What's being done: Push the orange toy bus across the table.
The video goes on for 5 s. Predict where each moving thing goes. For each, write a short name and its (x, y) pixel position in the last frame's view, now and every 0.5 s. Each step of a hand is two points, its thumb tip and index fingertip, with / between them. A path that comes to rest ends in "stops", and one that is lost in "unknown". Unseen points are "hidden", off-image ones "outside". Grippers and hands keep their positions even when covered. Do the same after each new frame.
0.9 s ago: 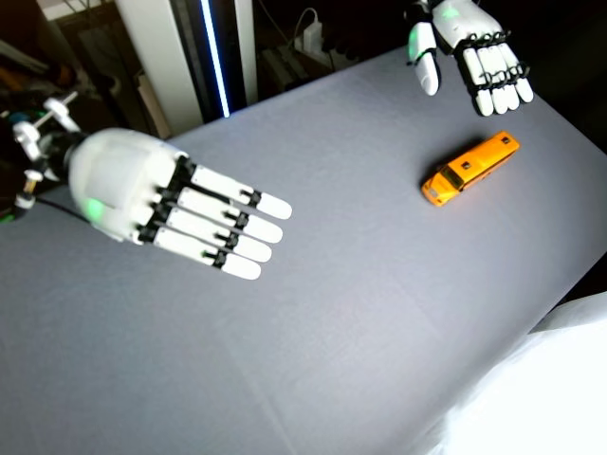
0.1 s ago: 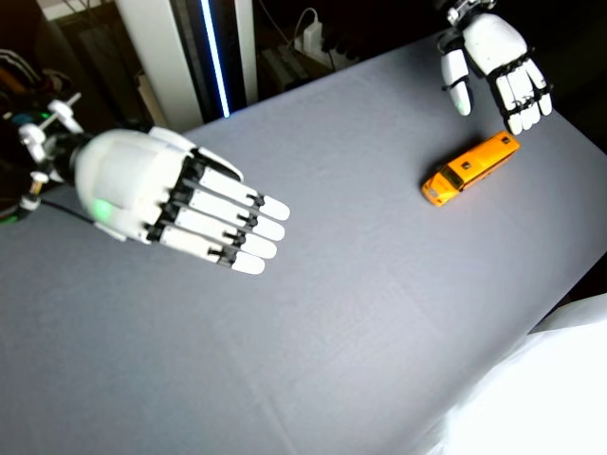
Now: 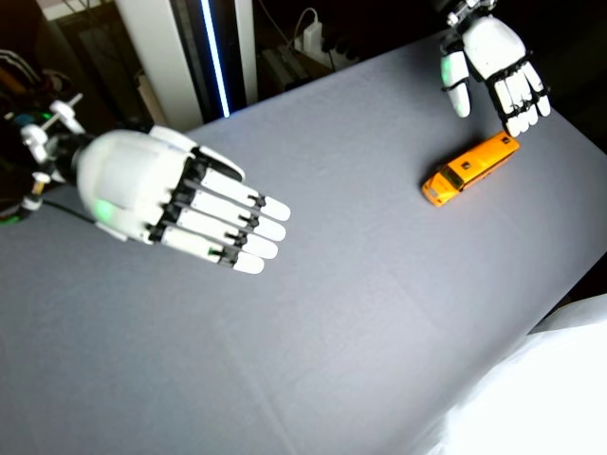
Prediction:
orange toy bus: (470, 168) (472, 167) (475, 165) (476, 165) (476, 165) (476, 165) (471, 169) (452, 180) (429, 196) (394, 215) (362, 232)
left robot hand: (241, 176)/(286, 213) (244, 172)/(288, 212) (245, 172)/(288, 211) (245, 172)/(288, 212) (247, 172)/(288, 213) (247, 172)/(288, 213) (247, 172)/(287, 213) (247, 173)/(287, 213) (248, 173)/(287, 213) (246, 175)/(285, 214) (241, 156)/(284, 182)
right robot hand: (464, 114)/(514, 134) (469, 117)/(518, 135) (469, 118)/(522, 133) (472, 114)/(527, 128) (472, 114)/(522, 128) (465, 118)/(511, 130) (460, 119)/(506, 134) (447, 121)/(494, 142) (428, 133)/(472, 162) (433, 125)/(486, 151) (438, 106)/(503, 125)

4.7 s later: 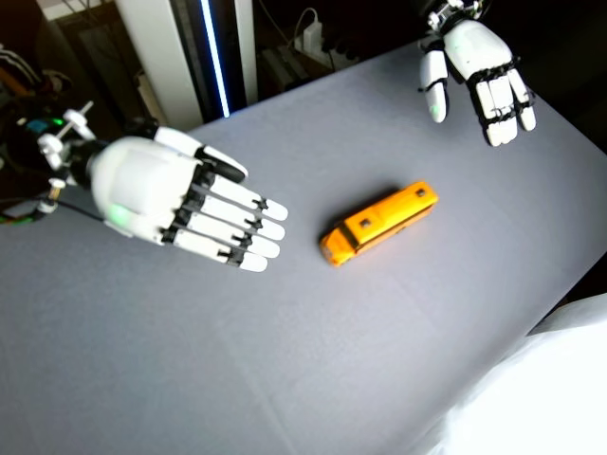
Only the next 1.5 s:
orange toy bus: (378, 223) (351, 238) (323, 253) (296, 268)
left robot hand: (245, 175)/(284, 214) (238, 143)/(284, 160) (232, 110)/(285, 106) (226, 78)/(285, 52)
right robot hand: (438, 119)/(495, 143) (438, 97)/(508, 112) (438, 75)/(520, 82) (437, 53)/(533, 51)

